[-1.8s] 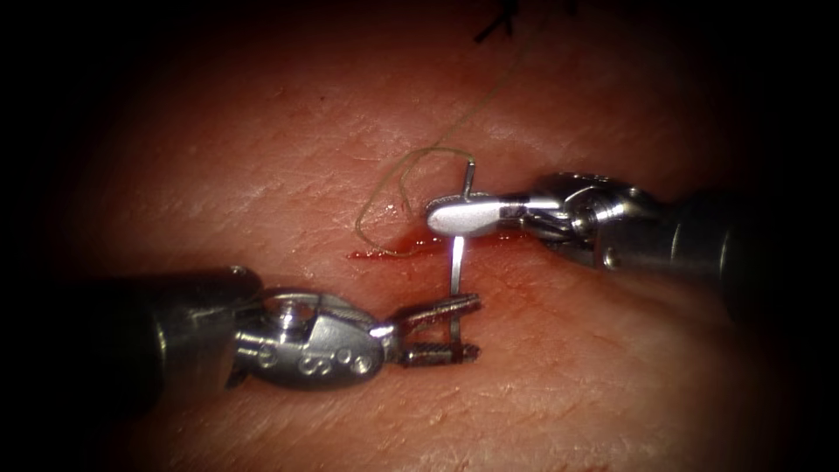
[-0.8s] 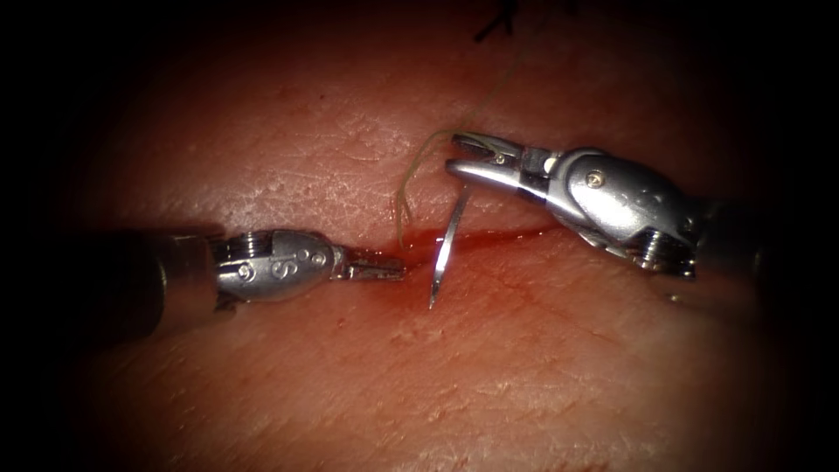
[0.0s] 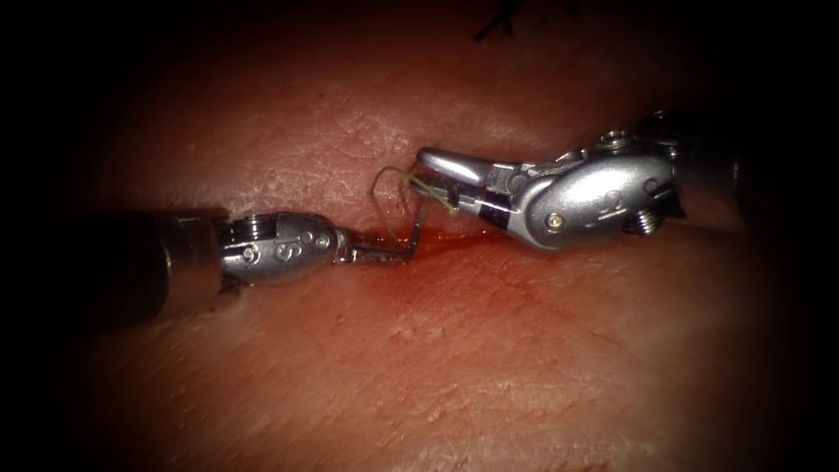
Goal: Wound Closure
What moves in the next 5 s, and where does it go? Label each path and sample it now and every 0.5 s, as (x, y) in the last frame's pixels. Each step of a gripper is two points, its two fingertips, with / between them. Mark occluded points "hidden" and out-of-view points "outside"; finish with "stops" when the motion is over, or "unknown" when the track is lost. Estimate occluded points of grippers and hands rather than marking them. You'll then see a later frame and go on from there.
curved suture needle: (422, 220) (416, 216) (416, 225) (418, 229) (419, 229) (416, 229) (415, 228) (415, 223) (413, 226) (410, 234) (407, 241)
green suture thread: (406, 190) (401, 187) (400, 194) (399, 196) (397, 194) (395, 193) (393, 190) (392, 184) (390, 180) stops
left gripper: (410, 249)/(409, 258) (404, 245)/(402, 253) (401, 245)/(400, 253) (398, 246)/(397, 254) (403, 256)/(403, 268) (417, 283)/(416, 298) (420, 304)/(419, 319) (416, 309)/(415, 322) (413, 315)/(412, 327) (411, 323)/(409, 334) (408, 330)/(407, 340)
right gripper: (410, 184)/(418, 155) (399, 176)/(405, 151) (398, 188)/(403, 166) (399, 195)/(405, 172) (401, 192)/(408, 166) (397, 190)/(403, 162) (395, 184)/(399, 156) (394, 173)/(397, 144) (389, 166)/(390, 148) (381, 160)/(380, 162) (373, 155)/(370, 177)

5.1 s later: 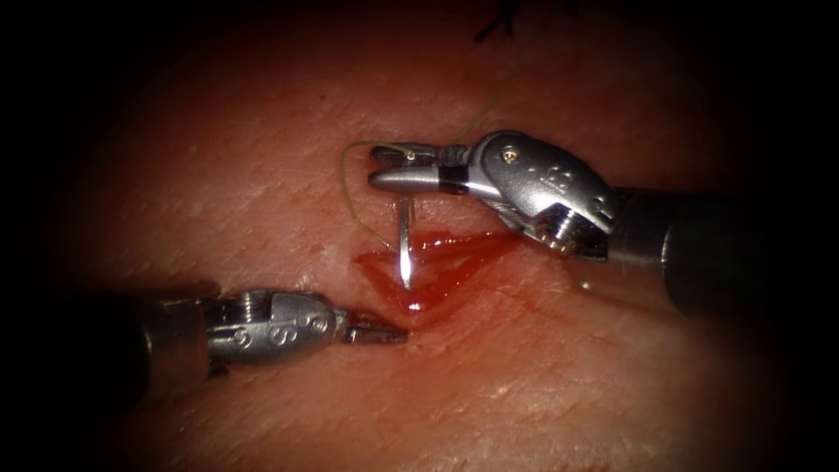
curved suture needle: (406, 243) (406, 257) (405, 271) (405, 281) (405, 276) (405, 260) (405, 243) (405, 248) (413, 277) (446, 329) (452, 306)
green suture thread: (384, 177) (387, 172) (391, 168) (393, 164) (391, 166) (389, 170) (387, 174) (387, 177) (390, 188) (407, 206) (426, 203)
left gripper: (408, 332)/(406, 341) (406, 329)/(405, 339) (405, 326)/(404, 337) (403, 322)/(402, 334) (401, 314)/(400, 327) (401, 301)/(400, 335) (412, 278)/(412, 346) (432, 270)/(432, 331) (448, 304)/(447, 332) (478, 349)/(477, 379) (487, 330)/(489, 364)
right gripper: (371, 153)/(368, 180) (369, 177)/(367, 201) (367, 201)/(366, 222) (369, 218)/(370, 241) (387, 204)/(389, 252) (435, 193)/(438, 254) (483, 191)/(485, 254) (481, 198)/(482, 264) stops

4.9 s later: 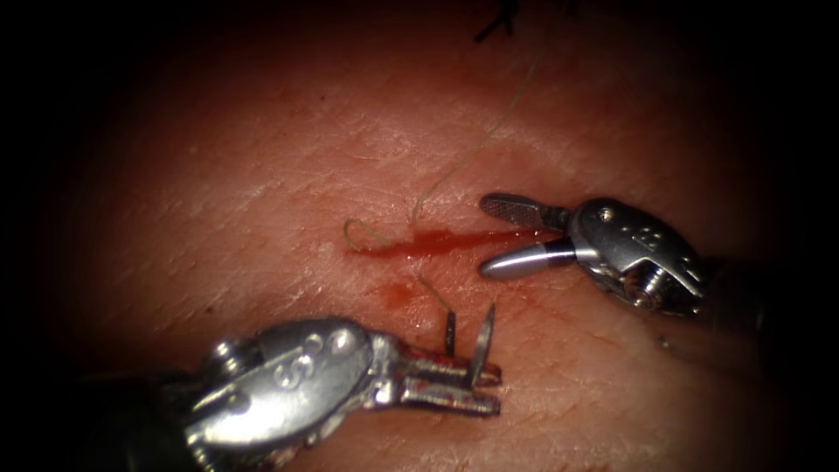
curved suture needle: (468, 351) (397, 135) (348, 31) (328, 63) (322, 73) (322, 91) (332, 123) (341, 155) (265, 98) (237, 76) (251, 83)
green suture thread: (419, 212) (427, 168) (405, 152) (400, 165) (400, 168) (400, 189) (401, 235) (402, 282) (341, 244) (329, 227) (331, 228)
left gripper: (499, 375)/(498, 408) (434, 148)/(443, 181) (381, 35)/(391, 63) (364, 76)/(373, 109) (359, 88)/(368, 121) (361, 110)/(369, 143) (370, 147)/(379, 180) (380, 184)/(389, 218) (298, 118)/(307, 151) (268, 89)/(277, 120) (285, 95)/(294, 127)
right gripper: (480, 203)/(480, 270) (477, 218)/(477, 289) (455, 230)/(439, 307) (428, 226)/(397, 292) (414, 249)/(392, 296) (404, 294)/(390, 326) (402, 369)/(393, 392) (400, 444)/(396, 459) (449, 364)/(424, 444) (439, 306)/(413, 388) (411, 267)/(386, 344)

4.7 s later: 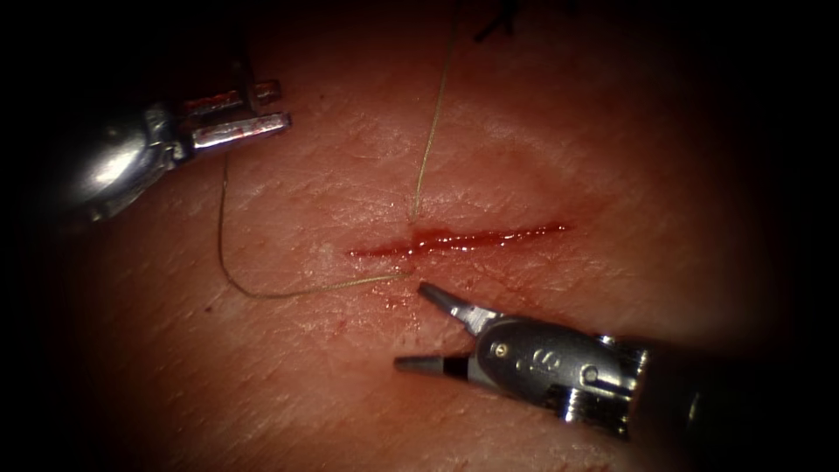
curved suture needle: (246, 79) (254, 85) (260, 91) (266, 96) (272, 101) (238, 91) (194, 78) (186, 76) (202, 87) hidden hidden
green suture thread: (330, 227) (332, 228) (338, 238) (351, 260) (363, 282) (351, 282) (332, 277) (327, 256) (359, 290) (381, 317) (381, 311)
left gripper: (279, 89)/(288, 121) (288, 98)/(297, 130) (296, 106)/(305, 139) (301, 113)/(310, 145) (306, 119)/(315, 151) (268, 107)/(277, 136) (220, 90)/(229, 117) (211, 87)/(221, 113) (229, 93)/(239, 122) (201, 93)/(211, 122) (143, 88)/(153, 114)
right gripper: (419, 286)/(395, 363) (406, 255)/(380, 331) (397, 236)/(371, 312) outside outside outside (417, 256)/(396, 330) (406, 274)/(395, 312) (483, 395)/(480, 403) (561, 460)/(551, 470) (595, 447)/(576, 470)

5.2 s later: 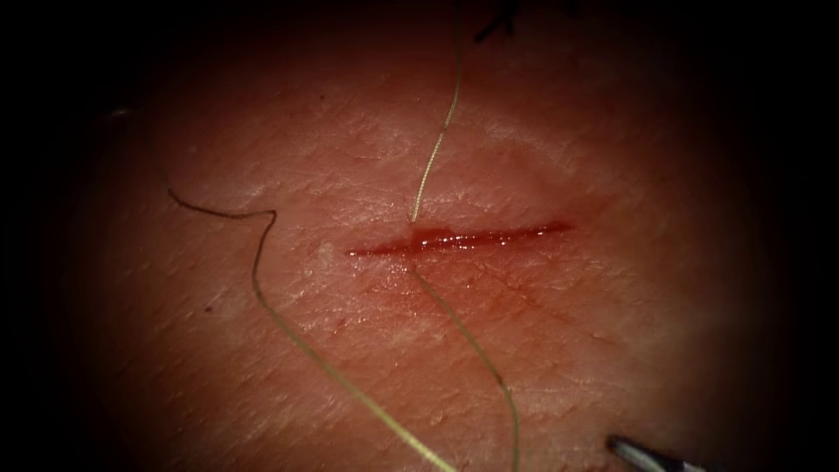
curved suture needle: hidden hidden (142, 131) (182, 164) (190, 168) (193, 176) (194, 176) (199, 170) stops
green suture thread: (381, 308) (384, 312) (391, 321) (422, 308) (406, 328) (452, 184) (452, 170) (448, 168) (448, 169) (452, 177) (472, 207)
left gripper: (119, 87)/(130, 111) (121, 93)/(131, 118) (170, 142)/(180, 169) (211, 185)/(220, 211) (220, 187)/(228, 215) (225, 195)/(233, 224) (227, 197)/(235, 226) (231, 190)/(240, 219) stops
right gripper: (608, 442)/(586, 470) (562, 307)/(541, 387) (446, 244)/(421, 321) (391, 266)/(387, 281) (530, 375)/(526, 389) (627, 435)/(603, 470) (705, 341)/(676, 417) (514, 278)/(492, 358) (488, 306)/(476, 349) (479, 350)/(474, 364) (527, 442)/(520, 456)

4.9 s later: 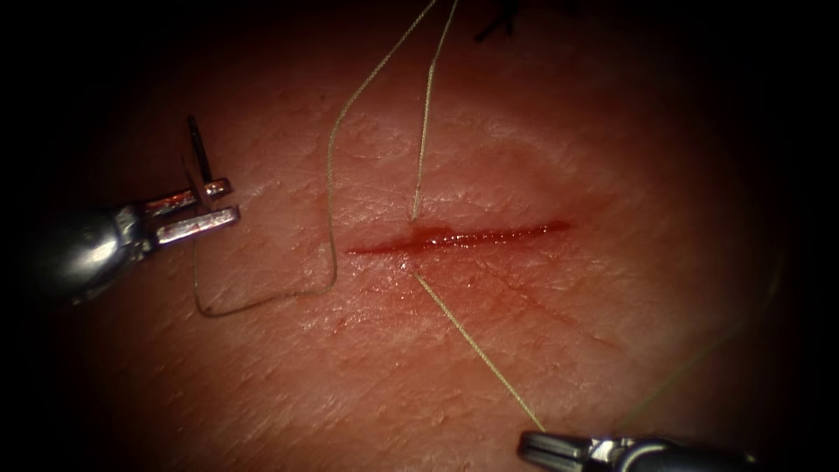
curved suture needle: (197, 167) (194, 165) hidden hidden (170, 157) (181, 166) (187, 172) (189, 173) (193, 175) (268, 174) (393, 171)
green suture thread: (467, 203) (492, 220) (478, 223) (481, 228) (484, 234) (483, 234) (472, 232) (479, 231) (502, 230) (515, 238) (523, 252)
left gripper: (231, 186)/(239, 214) (224, 185)/(233, 212) (109, 139)/(118, 164) (142, 153)/(151, 181) (174, 167)/(184, 199) (202, 186)/(210, 218) (210, 195)/(218, 228) (212, 196)/(220, 229) (216, 197)/(225, 229) (298, 199)/(307, 233) (431, 200)/(440, 238)
right gripper: (523, 437)/(518, 452) (543, 464)/(530, 470) (673, 448)/(649, 470) (647, 383)/(624, 427) (622, 317)/(600, 382) (528, 260)/(506, 335) (429, 237)/(409, 312) (413, 279)/(399, 337) (433, 352)/(427, 380) (492, 384)/(485, 413) (579, 388)/(564, 440)

